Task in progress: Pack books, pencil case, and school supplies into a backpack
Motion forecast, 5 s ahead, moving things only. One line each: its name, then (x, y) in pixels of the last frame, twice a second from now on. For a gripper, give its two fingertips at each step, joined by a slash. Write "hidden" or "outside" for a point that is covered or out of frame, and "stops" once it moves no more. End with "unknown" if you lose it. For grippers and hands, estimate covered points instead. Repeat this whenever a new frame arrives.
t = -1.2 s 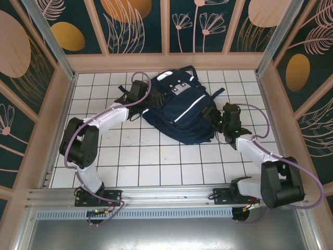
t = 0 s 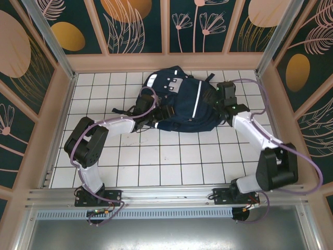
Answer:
navy blue backpack with white stripe: (180, 101) (180, 101) (180, 100) (180, 100) (179, 99) (177, 99) (169, 98) (161, 98) (159, 98) stops
robot's left gripper: (155, 116)/(166, 109) (156, 116)/(166, 108) (156, 116)/(167, 108) (155, 115)/(165, 107) (142, 110)/(153, 101) (136, 103)/(147, 94) (128, 113)/(139, 103) (135, 123)/(140, 110) (143, 116)/(143, 116) stops
robot's right gripper: (209, 93)/(220, 99) (185, 119)/(193, 121) (182, 118)/(191, 120) (192, 118)/(192, 118) (192, 120)/(192, 120) (197, 117)/(197, 117) (176, 118)/(176, 118) (154, 115)/(154, 115) (156, 122)/(156, 122) (172, 119)/(172, 119) (191, 104)/(191, 104)

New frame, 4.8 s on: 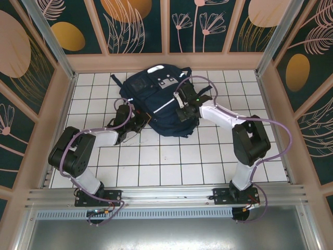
navy blue backpack with white stripe: (159, 98) (157, 98) (157, 102) (151, 105) (152, 106) (156, 106) (159, 106) stops
robot's left gripper: (143, 116)/(144, 116) (141, 117)/(141, 116) (125, 110)/(125, 110) (114, 107)/(121, 96) (123, 124)/(126, 110) (130, 116)/(130, 115) (132, 117)/(132, 116) (133, 115)/(133, 114) (125, 112)/(134, 99) (87, 110)/(103, 99) (77, 125)/(92, 113)
robot's right gripper: (183, 111)/(183, 111) (193, 101)/(193, 101) (181, 112)/(181, 112) (158, 123)/(158, 123) (148, 125)/(148, 125) (150, 127)/(150, 127) (167, 123)/(168, 123) (172, 117)/(172, 117) (180, 112)/(196, 103) (231, 117)/(250, 121) (232, 111)/(250, 116)

